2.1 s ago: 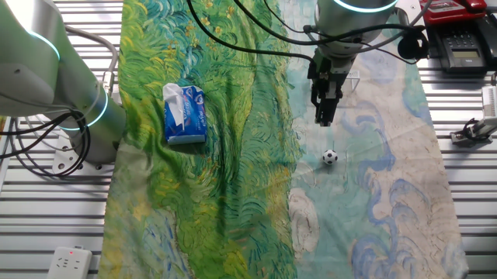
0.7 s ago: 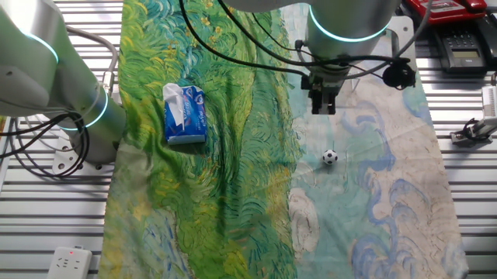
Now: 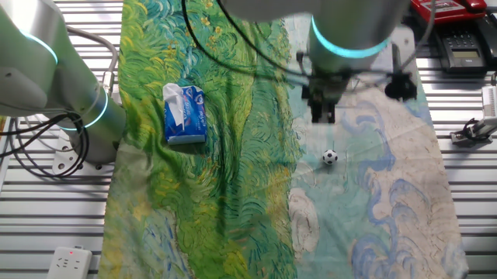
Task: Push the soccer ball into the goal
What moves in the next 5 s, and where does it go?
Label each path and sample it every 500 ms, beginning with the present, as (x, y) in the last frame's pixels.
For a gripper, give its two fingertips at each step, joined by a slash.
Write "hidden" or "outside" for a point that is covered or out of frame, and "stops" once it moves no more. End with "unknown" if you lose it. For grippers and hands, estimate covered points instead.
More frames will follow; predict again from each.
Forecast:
small soccer ball: (330, 157) (330, 157) (330, 157) (330, 157) (330, 157) (330, 157) (330, 154) (328, 146) (327, 137) (328, 126) (329, 116)
gripper: (315, 110)/(315, 110) (326, 140)/(326, 140) (342, 151)/(342, 151) (342, 156)/(342, 156) (342, 156)/(342, 156) (342, 156)/(342, 156) (335, 165)/(335, 165) (330, 172)/(330, 172) (338, 151)/(338, 151) (358, 122)/(358, 122) (350, 143)/(350, 143)

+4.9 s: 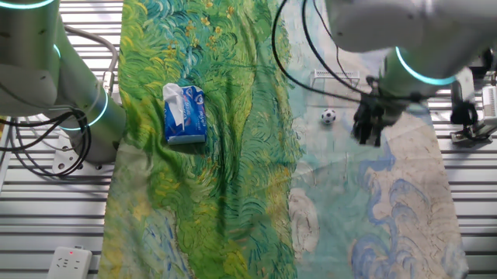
small soccer ball: (328, 116) (330, 115) (330, 115) (330, 115) (330, 115) (330, 115) (330, 115) (330, 112) (331, 95) (334, 81) (337, 80)
gripper: (353, 138)/(353, 138) (341, 153)/(341, 153) (339, 145)/(339, 145) (338, 134)/(338, 134) (337, 130)/(337, 130) (334, 129)/(334, 129) (330, 128)/(330, 128) (332, 125)/(332, 125) (358, 97)/(358, 97) (361, 93)/(361, 93) (363, 95)/(363, 95)

